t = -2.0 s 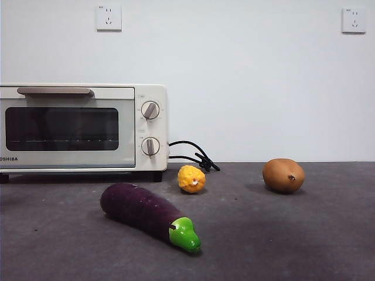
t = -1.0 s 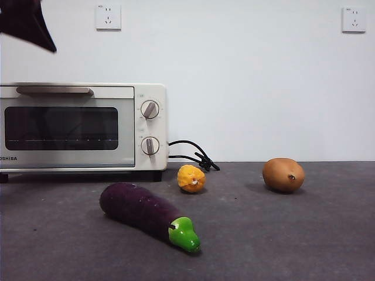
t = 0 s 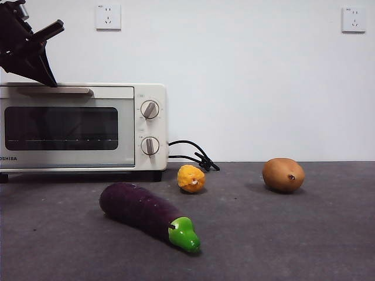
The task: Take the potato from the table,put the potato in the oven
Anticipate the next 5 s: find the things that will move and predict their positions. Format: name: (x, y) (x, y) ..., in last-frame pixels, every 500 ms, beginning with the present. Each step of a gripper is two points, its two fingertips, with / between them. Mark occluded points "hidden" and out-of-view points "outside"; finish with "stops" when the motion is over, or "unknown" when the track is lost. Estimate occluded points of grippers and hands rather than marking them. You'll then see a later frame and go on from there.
oven door with glass window and handle: (67, 127) (67, 127) (66, 127) (65, 128) (64, 133) (63, 141) (61, 155) (57, 175) stops
left gripper: (54, 87)/(57, 86) (51, 87)/(54, 86) (47, 89)/(50, 87) (41, 93)/(44, 92) (30, 106)/(34, 105) (14, 124)/(19, 123) (8, 130)/(13, 129) (25, 105)/(29, 103) outside outside outside
right gripper: outside outside outside outside outside outside outside outside outside (274, 108)/(327, 111) (254, 144)/(302, 147)

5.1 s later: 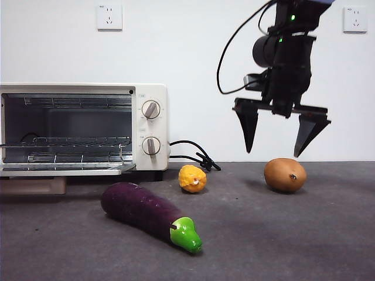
brown potato: (284, 175) (284, 175) (284, 175) (282, 167) (262, 126) (168, 73) (68, 48) (82, 91) (90, 108) (95, 117) (95, 127)
right gripper: (248, 153)/(296, 157) (252, 176)/(300, 177) (256, 180)/(302, 179) (263, 172)/(297, 169) (244, 131)/(278, 128) (149, 69)/(183, 87) (45, 41)/(86, 60) (62, 92)/(100, 99) (71, 110)/(105, 113) (77, 120)/(109, 121) (71, 127)/(109, 128)

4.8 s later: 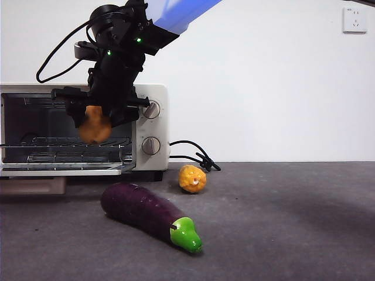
brown potato: (94, 125) (96, 129) (95, 130) (95, 130) (95, 130) (95, 130) (95, 130) (95, 130) (95, 130) (97, 127) (101, 122)
oven door with glass window and handle: (57, 175) (57, 175) (57, 175) (57, 175) (57, 175) (57, 175) (57, 175) (57, 175) (57, 175) (59, 165) (64, 139)
right gripper: (77, 128)/(108, 128) (65, 127)/(111, 128) (71, 101)/(121, 105) (100, 55)/(128, 59) outside outside outside outside outside outside outside

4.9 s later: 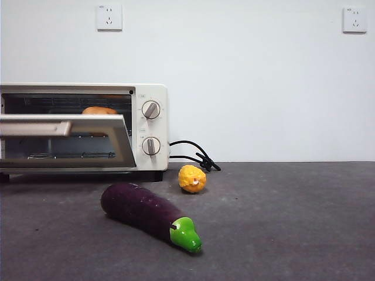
brown potato: (100, 121) (106, 125) (108, 126) stops
oven door with glass window and handle: (63, 141) (66, 130) (67, 127) stops
left gripper: outside outside (8, 98)/(10, 96) (28, 101)/(30, 99) (49, 68)/(52, 66) outside outside outside outside outside outside

